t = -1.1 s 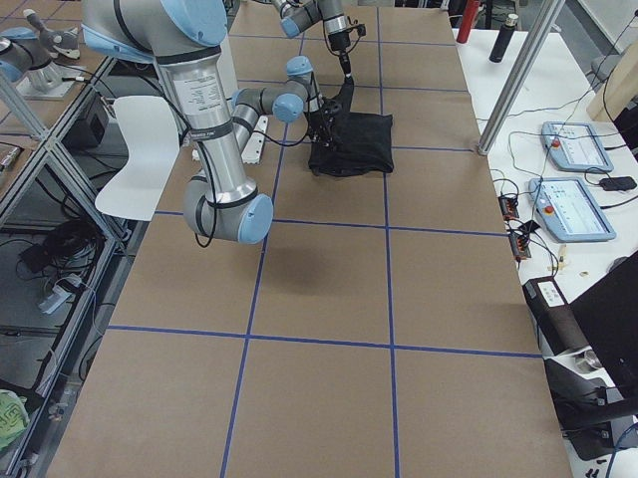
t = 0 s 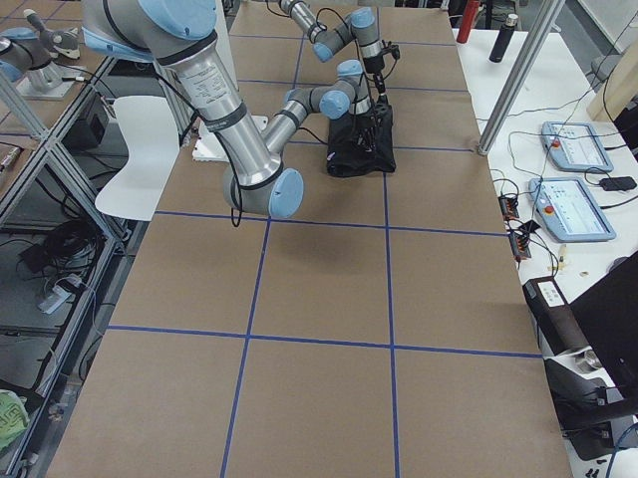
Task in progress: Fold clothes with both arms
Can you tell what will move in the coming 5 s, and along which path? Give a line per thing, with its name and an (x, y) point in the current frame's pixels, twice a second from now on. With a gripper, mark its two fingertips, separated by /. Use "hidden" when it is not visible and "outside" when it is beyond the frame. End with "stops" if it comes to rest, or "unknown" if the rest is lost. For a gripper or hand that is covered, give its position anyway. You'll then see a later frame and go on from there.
robot's left gripper: (384, 100)/(384, 101) (386, 94)/(387, 99) (383, 86)/(383, 92) (382, 85)/(382, 92) (381, 84)/(381, 90) (380, 83)/(379, 89) (378, 81)/(377, 87) (380, 74)/(378, 81) (382, 48)/(375, 58) (385, 20)/(377, 30) (381, 3)/(373, 13)
robot's right gripper: (372, 155)/(371, 156) (383, 146)/(378, 155) (367, 123)/(360, 139) (346, 129)/(343, 139) (350, 137)/(350, 137) (371, 148)/(371, 148) (405, 160)/(405, 160) (407, 159)/(407, 160) (393, 175)/(395, 190) (380, 212)/(390, 234) (355, 267)/(365, 296)

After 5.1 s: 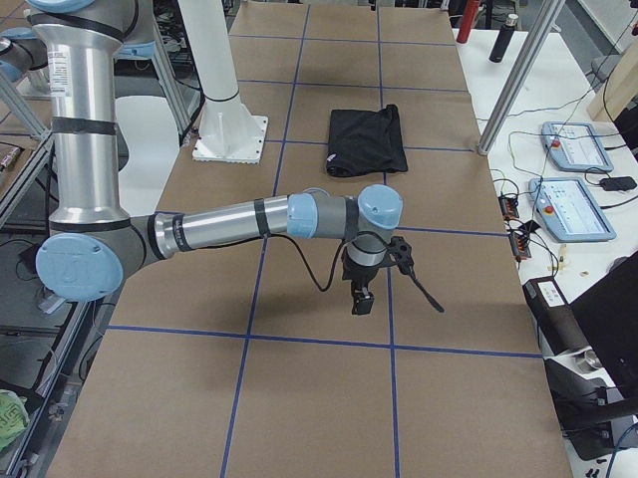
robot's left gripper: (380, 0)/(372, 10) outside outside outside outside outside outside stops
robot's right gripper: (346, 280)/(355, 311) (319, 304)/(323, 339) (322, 308)/(326, 343) (323, 307)/(327, 342) stops

